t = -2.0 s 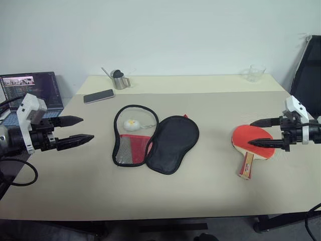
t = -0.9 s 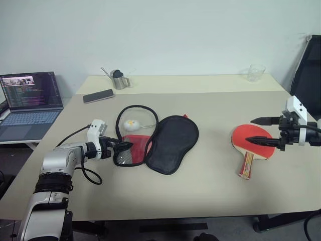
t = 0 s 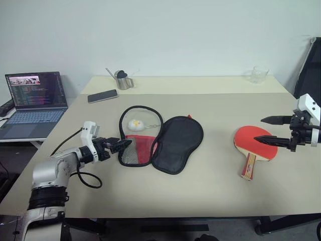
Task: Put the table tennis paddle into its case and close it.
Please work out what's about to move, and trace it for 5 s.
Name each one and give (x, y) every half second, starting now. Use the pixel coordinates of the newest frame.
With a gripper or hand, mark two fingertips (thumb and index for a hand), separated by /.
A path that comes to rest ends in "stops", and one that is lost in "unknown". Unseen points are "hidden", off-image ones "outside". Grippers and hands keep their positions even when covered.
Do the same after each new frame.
red and black paddle case: (160, 140) (161, 140) (166, 134) (173, 127) (183, 121) (179, 120) (178, 123) (179, 124) (177, 124) (174, 124) (172, 124)
white and yellow plush zipper charm: (136, 125) (137, 125) (143, 124) (151, 123) (162, 119) (161, 118) (160, 118) (161, 118) (159, 119) (157, 119) (154, 119)
left gripper: (127, 140)/(132, 141) (135, 144)/(139, 145) (141, 139)/(145, 140) (150, 132)/(153, 133) (162, 125)/(166, 127) (158, 125)/(161, 127) (157, 127)/(162, 130) (139, 129)/(152, 134) (152, 129)/(162, 142) (158, 129)/(167, 144) (164, 129)/(171, 145)
right gripper: (260, 120)/(253, 138) (260, 118)/(254, 137) (259, 119)/(252, 137) (258, 119)/(251, 137) (258, 118)/(251, 137) (255, 120)/(248, 138) (255, 120)/(248, 138) (253, 126)/(241, 139) (260, 145)/(246, 149) (256, 155)/(241, 156) (248, 157)/(236, 157)

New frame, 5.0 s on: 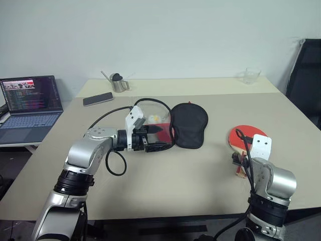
red table tennis paddle: (249, 147) (246, 143) (227, 109) (190, 105) (183, 112) (185, 115) (187, 115) (187, 115) stops
left gripper: (164, 129)/(171, 145) (162, 128)/(171, 145) (145, 122)/(155, 136) (138, 128)/(150, 142) (137, 132)/(149, 145) (135, 132)/(148, 146) (135, 132)/(148, 146) (135, 132)/(148, 145) (135, 131)/(148, 145) (134, 131)/(147, 144) (118, 128)/(133, 138)
right gripper: (248, 157)/(236, 157) (244, 153)/(238, 153) (231, 120)/(225, 120) (196, 119)/(190, 119) (188, 126)/(182, 126) (189, 128)/(183, 129) (190, 128)/(184, 128) (191, 127)/(183, 127) (192, 126)/(181, 127) (194, 126)/(179, 126) (199, 122)/(187, 129)

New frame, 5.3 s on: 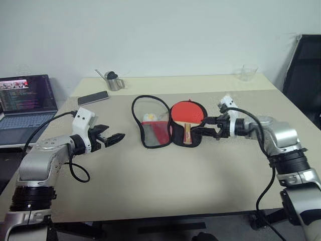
red table tennis paddle: (187, 117) (190, 117) (192, 118) (192, 118) (191, 118) (188, 118) (185, 118) (183, 118) (183, 120) (181, 135) (178, 149)
red and black paddle case: (170, 122) (173, 121) (181, 122) (192, 123) (191, 123) (188, 123) (186, 123) (183, 123) (184, 124) (181, 139) (178, 154)
left gripper: (109, 127)/(125, 135) (129, 128)/(141, 137) (163, 128)/(170, 136) (180, 122)/(184, 125) (142, 123)/(147, 130) (127, 134)/(137, 148) (127, 132)/(138, 147) (127, 130)/(140, 145) (129, 129)/(141, 144) (132, 129)/(143, 144) (133, 130)/(144, 145)
right gripper: (201, 120)/(192, 131) (205, 113)/(196, 127) (214, 106)/(204, 120) (221, 106)/(214, 116) (203, 124)/(208, 130) (199, 126)/(206, 138) (192, 128)/(198, 140) (185, 129)/(190, 141) (187, 138)/(190, 143) (187, 156)/(189, 160) (189, 175)/(191, 178)

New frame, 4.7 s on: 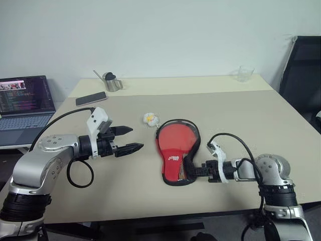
red table tennis paddle: (178, 146) (178, 152) (179, 156) (179, 158) stops
red and black paddle case: (178, 151) (178, 157) (179, 162) (179, 165) (179, 167) stops
white and yellow plush zipper charm: (151, 119) (154, 121) (155, 124) (155, 126) (155, 126) (155, 127) (156, 126) (156, 126) (155, 126) (156, 124) (159, 120)
left gripper: (133, 129)/(144, 145) (133, 130)/(144, 145) (133, 130)/(143, 145) (132, 130)/(143, 145) (133, 130)/(144, 146) (133, 130)/(144, 145) (133, 122)/(145, 136) (134, 113)/(148, 123) (147, 118)/(161, 126) (152, 121)/(163, 127) (155, 118)/(162, 123)
right gripper: (188, 170)/(190, 173) (191, 178)/(192, 181) (192, 184)/(193, 187) (192, 188)/(193, 191) (192, 190)/(193, 193) (189, 193)/(193, 194) (187, 163)/(188, 169) (188, 120)/(178, 135) (181, 138)/(168, 149) (179, 144)/(165, 154) (178, 146)/(165, 157)

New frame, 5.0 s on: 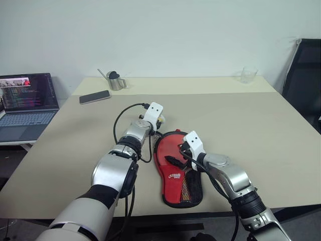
red table tennis paddle: (178, 160) (179, 160) (182, 160) (185, 160) (188, 160) (185, 161) (183, 160) (182, 160) stops
red and black paddle case: (179, 168) (180, 168) (183, 168) (185, 168) (188, 168) (185, 168) (183, 168) (182, 168) stops
white and yellow plush zipper charm: (159, 120) (173, 115) (189, 118) (201, 124) (209, 129) (202, 130) (197, 130) (195, 130) stops
white handheld controller: hidden (62, 98) (76, 110) (87, 125) (92, 140) (50, 134) (3, 124) hidden hidden hidden hidden
left gripper: (155, 118)/(162, 123) (169, 114)/(175, 119) (186, 116)/(191, 122) (197, 122)/(203, 128) (205, 127)/(210, 133) (198, 123)/(205, 138) (187, 111)/(192, 131) (164, 117)/(167, 137) (156, 143)/(157, 164) (163, 136)/(167, 156) (169, 132)/(176, 150)
right gripper: (178, 146)/(165, 157) (179, 154)/(166, 166) (180, 158)/(166, 171) (181, 160)/(166, 173) (182, 162)/(167, 174) (186, 157)/(171, 170) (204, 145)/(189, 157) (216, 138)/(205, 149) (211, 138)/(203, 147) (208, 132)/(200, 140) (212, 125)/(200, 132)
human hand: outside (62, 110)/(66, 86) (74, 126)/(86, 102) (83, 142)/(102, 118) (87, 156)/(112, 128) (46, 148)/(73, 123) (1, 137)/(32, 115) outside outside outside outside

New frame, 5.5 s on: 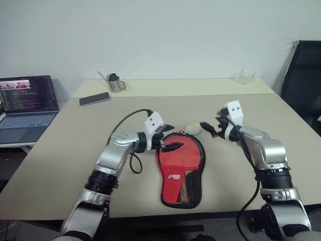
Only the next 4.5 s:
red table tennis paddle: (181, 160) (181, 160) (181, 160) (183, 160) (185, 161) (187, 161) (189, 161) (193, 162) (195, 164) (197, 164)
red and black paddle case: (181, 168) (182, 168) (181, 168) (183, 168) (185, 169) (187, 169) (189, 170) (193, 171) (195, 173) (197, 174)
white and yellow plush zipper charm: (193, 130) (194, 130) (194, 130) (202, 127) (212, 124) (225, 134) (230, 157) (233, 184) (232, 214) (232, 224)
white handheld controller: hidden hidden (1, 150) (2, 154) (3, 160) hidden hidden hidden (3, 173) (3, 172)
left gripper: (175, 128)/(184, 144) (180, 137)/(193, 151) (182, 140)/(194, 153) (183, 139)/(196, 152) (186, 139)/(199, 152) (188, 139)/(201, 152) (190, 139)/(202, 151) (194, 139)/(206, 152) (196, 138)/(207, 151) (197, 138)/(208, 150)
right gripper: (216, 117)/(200, 124) (208, 111)/(193, 111) (200, 126)/(186, 125) (205, 124)/(193, 125) (213, 120)/(204, 123) (226, 130)/(220, 135) (229, 153)/(224, 159) (232, 180)/(229, 189) (233, 209)/(231, 220) (233, 218)/(232, 230)
human hand: outside outside (0, 152)/(16, 159) (11, 161)/(13, 161) (25, 171)/(13, 164) outside outside (0, 184)/(9, 182) (0, 186)/(15, 182) (0, 185)/(18, 180)

